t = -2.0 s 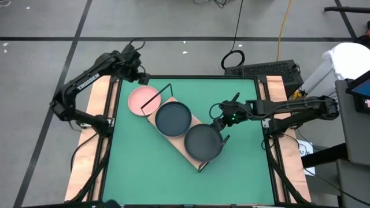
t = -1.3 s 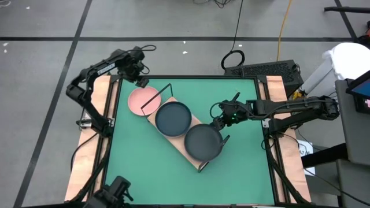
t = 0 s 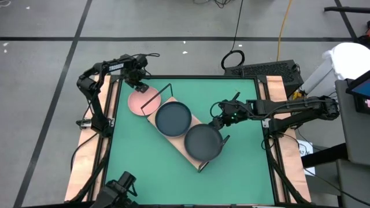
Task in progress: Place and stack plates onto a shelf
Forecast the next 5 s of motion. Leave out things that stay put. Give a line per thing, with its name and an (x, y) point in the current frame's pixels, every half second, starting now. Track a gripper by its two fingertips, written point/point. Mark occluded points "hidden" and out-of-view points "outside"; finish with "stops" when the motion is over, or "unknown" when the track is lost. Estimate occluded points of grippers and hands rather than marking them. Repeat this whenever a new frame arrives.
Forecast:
pink plate: (145, 101) (146, 98) (147, 94) (147, 80) (147, 68) (148, 58) (155, 70) (163, 89) (170, 106) (172, 119) (176, 121)
robot's left gripper: (133, 88)/(138, 92) (136, 91)/(137, 92) (136, 86)/(136, 87) (132, 75)/(132, 75) (129, 63)/(130, 63) (132, 60)/(132, 60) (139, 79)/(140, 79) (144, 94)/(144, 94) (151, 109)/(151, 108) (153, 125)/(153, 124) (159, 129)/(160, 129)
robot's right gripper: (209, 124)/(213, 122) (208, 124)/(213, 122) (208, 124)/(213, 122) (208, 124)/(213, 121) (208, 126)/(212, 123) (207, 126)/(209, 122) (203, 121)/(203, 121) (202, 122)/(202, 122) (205, 119)/(205, 119) (212, 117)/(212, 117) (214, 118)/(214, 118)

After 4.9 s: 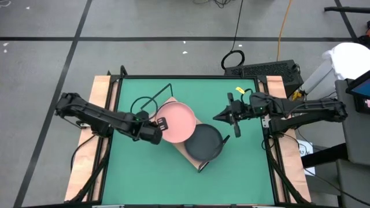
robot's left gripper: (157, 128)/(158, 128) (158, 126)/(158, 126) (155, 124)/(156, 123) (154, 125)/(157, 123) (159, 125)/(162, 125) (157, 119)/(158, 120) (150, 114)/(150, 114) (140, 119)/(140, 119) (144, 122)/(144, 123) (144, 131)/(144, 132) (146, 134)/(146, 135)

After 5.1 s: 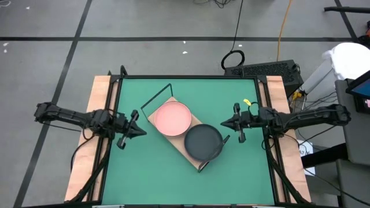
robot's left gripper: (146, 134)/(146, 135) (147, 131)/(147, 131) (145, 131)/(145, 131) (145, 125)/(145, 125) stops
robot's right gripper: (220, 123)/(220, 123) (224, 124)/(224, 124) (226, 125)/(226, 125) (227, 122)/(227, 122) (230, 124)/(230, 124) stops

